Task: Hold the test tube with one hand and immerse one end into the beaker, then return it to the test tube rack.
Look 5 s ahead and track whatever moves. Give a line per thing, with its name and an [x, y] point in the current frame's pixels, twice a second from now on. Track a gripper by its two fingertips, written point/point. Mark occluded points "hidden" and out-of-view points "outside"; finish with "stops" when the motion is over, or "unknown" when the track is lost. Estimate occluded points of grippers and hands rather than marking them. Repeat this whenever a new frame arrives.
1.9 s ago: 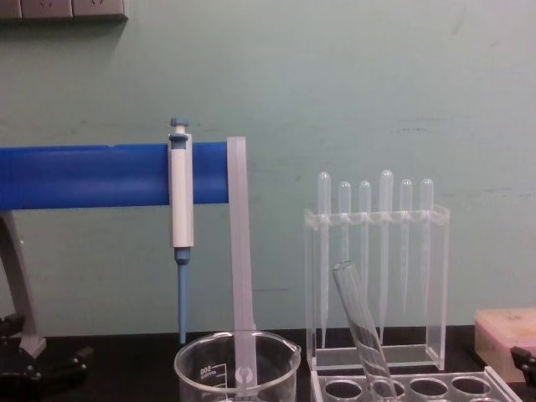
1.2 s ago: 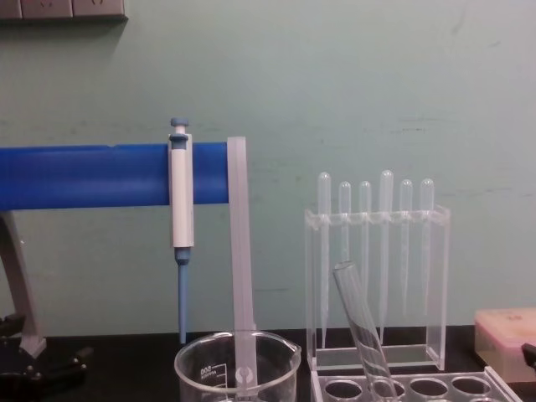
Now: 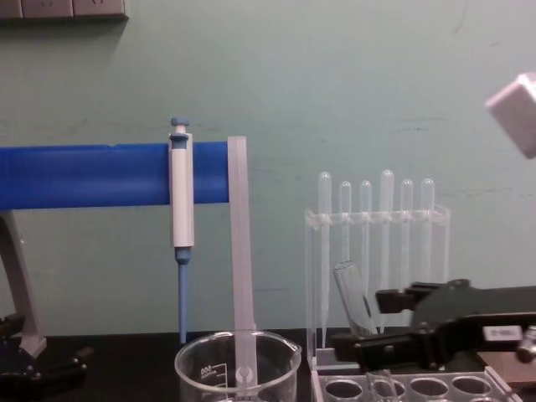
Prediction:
glass test tube: [374, 359] [377, 345] [381, 331] [397, 261] [394, 201] [334, 192] [259, 216] [240, 282] [240, 332] [244, 341] [243, 341]
robot's right gripper: [342, 348]/[383, 302] [326, 338]/[355, 304] [343, 315]/[354, 304] [372, 200]/[385, 194] [374, 143]/[388, 138] [310, 126]/[325, 122] [222, 155]/[239, 150] [213, 227]/[230, 220] [214, 288]/[230, 279] [218, 297]/[234, 288] [217, 297]/[233, 288]

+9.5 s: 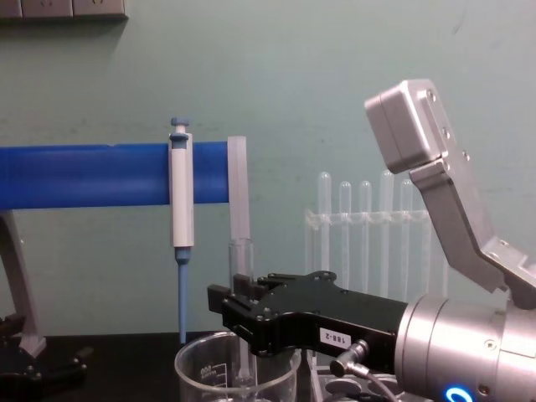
glass test tube: [243, 341] [243, 341] [243, 341] [243, 341] [243, 341] [243, 341] [243, 340] [243, 340] [243, 339] [243, 281] [282, 185]
robot's right gripper: [217, 297]/[233, 288] [217, 297]/[233, 288] [217, 297]/[233, 288] [217, 297]/[233, 288] [217, 297]/[233, 288] [217, 297]/[233, 288] [217, 297]/[233, 288] [217, 297]/[233, 288] [217, 297]/[233, 288] [211, 220]/[228, 213] [257, 106]/[273, 102]

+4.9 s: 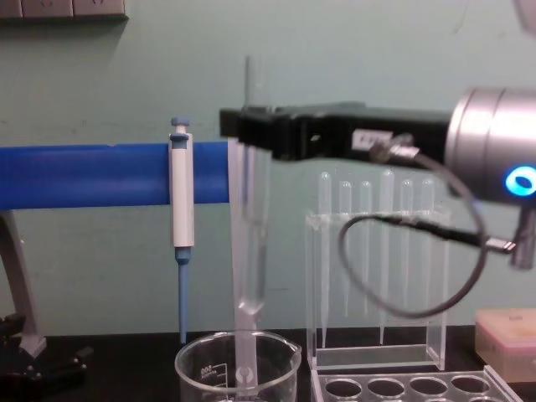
glass test tube: [255, 185] [390, 186] [396, 269] [396, 289] [393, 310] [393, 325] [392, 340] [392, 353] stops
robot's right gripper: [236, 117]/[254, 114] [367, 131]/[382, 126] [371, 213]/[386, 206] [369, 233]/[384, 226] [366, 261]/[381, 254] [367, 293]/[382, 285] [358, 309]/[386, 293] [372, 246]/[430, 219] [502, 220]/outside [514, 306]/outside [519, 341]/outside

